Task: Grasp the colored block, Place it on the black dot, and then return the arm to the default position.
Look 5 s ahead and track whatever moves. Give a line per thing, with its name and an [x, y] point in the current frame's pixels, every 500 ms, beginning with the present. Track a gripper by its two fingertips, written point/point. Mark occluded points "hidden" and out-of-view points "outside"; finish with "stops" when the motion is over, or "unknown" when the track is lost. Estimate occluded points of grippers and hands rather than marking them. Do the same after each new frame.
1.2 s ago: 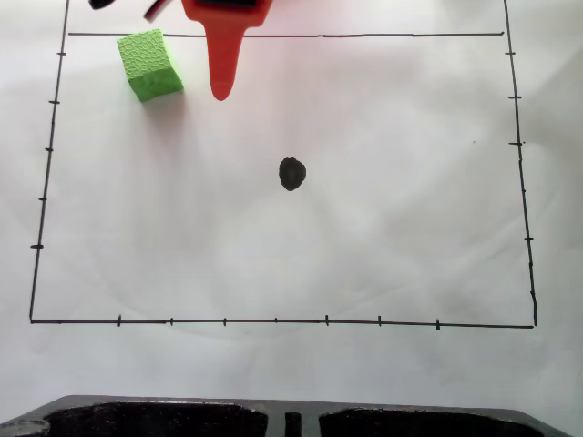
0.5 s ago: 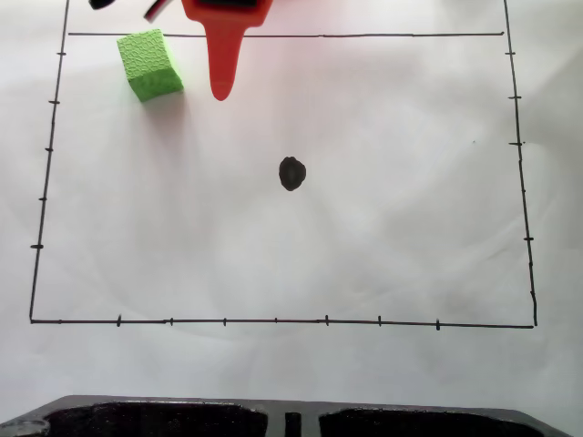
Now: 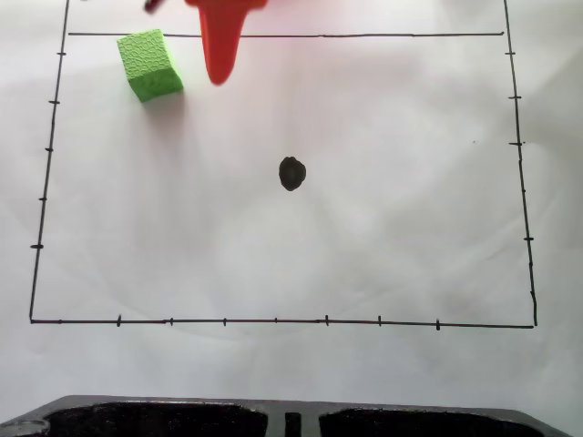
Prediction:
green block: [149, 66] [149, 66] [149, 66] [149, 66] [149, 66] [148, 64] [143, 56] [164, 82] [230, 142] [278, 164] [289, 165]
orange gripper: [218, 84]/[220, 69] [192, 79]/[195, 52] [167, 74]/[170, 35] [141, 69]/[145, 18] [155, 88]/[150, 40] [154, 93]/[148, 47] [142, 76]/[142, 42] [156, 102]/[162, 67] [224, 164]/[227, 128] [276, 186]/[275, 151] [290, 195]/[284, 152]

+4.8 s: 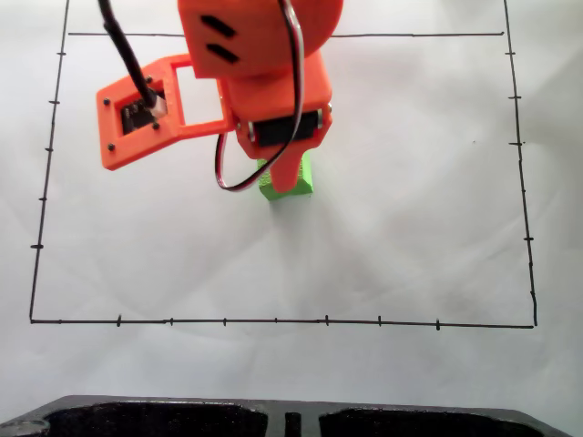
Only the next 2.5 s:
green block: [284, 168] [295, 159] stops
orange gripper: [283, 190]/[281, 156] [301, 203]/[288, 146] [277, 128]/[246, 70] [251, 95]/[223, 49] [224, 91]/[213, 65] [202, 87]/[205, 77]

